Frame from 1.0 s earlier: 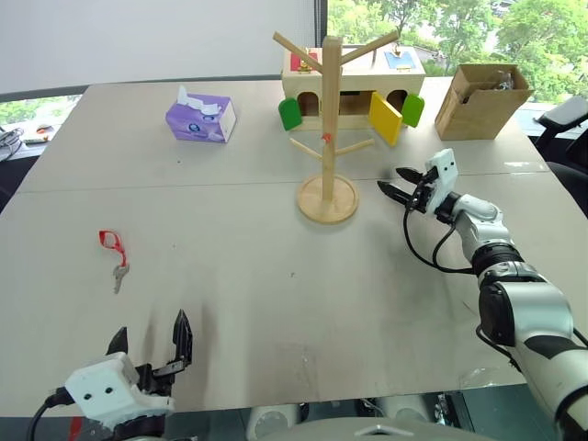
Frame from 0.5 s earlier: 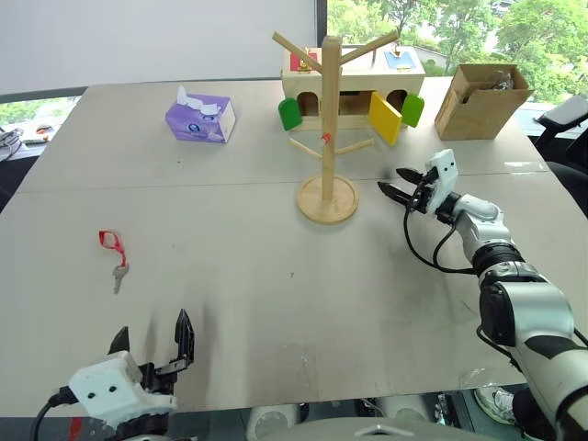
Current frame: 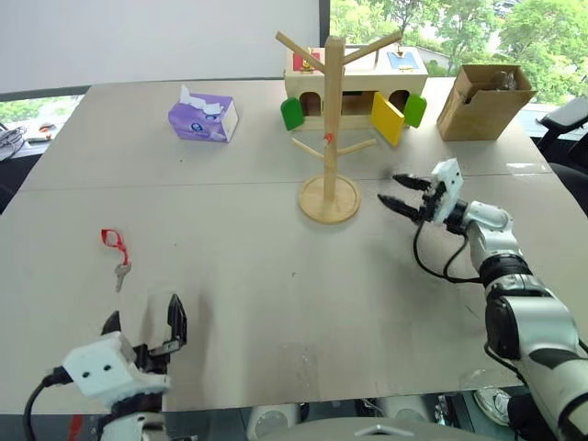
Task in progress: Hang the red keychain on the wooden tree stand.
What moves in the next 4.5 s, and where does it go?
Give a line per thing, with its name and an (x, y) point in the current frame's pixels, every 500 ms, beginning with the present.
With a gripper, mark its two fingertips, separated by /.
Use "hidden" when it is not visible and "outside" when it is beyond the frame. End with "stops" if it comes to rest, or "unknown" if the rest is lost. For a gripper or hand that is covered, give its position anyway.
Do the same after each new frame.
red keychain with key: (118, 256) (120, 256) (120, 255) (123, 253) (127, 248) (155, 219) (255, 153) (313, 154) (330, 154) (335, 154)
left gripper: (117, 311)/(175, 294) (70, 257)/(113, 225) (88, 260)/(129, 229) (104, 261)/(137, 238) (124, 245)/(132, 238) (150, 216)/(156, 213) (246, 150)/(253, 150) (309, 154)/(315, 157) (324, 153)/(333, 158) (317, 144)/(342, 157)
right gripper: (392, 176)/(378, 195) (381, 223)/(378, 258) (382, 233)/(381, 274) (384, 228)/(382, 270) (388, 224)/(384, 265) (405, 202)/(399, 241) (451, 145)/(440, 181) (458, 144)/(447, 179) stops

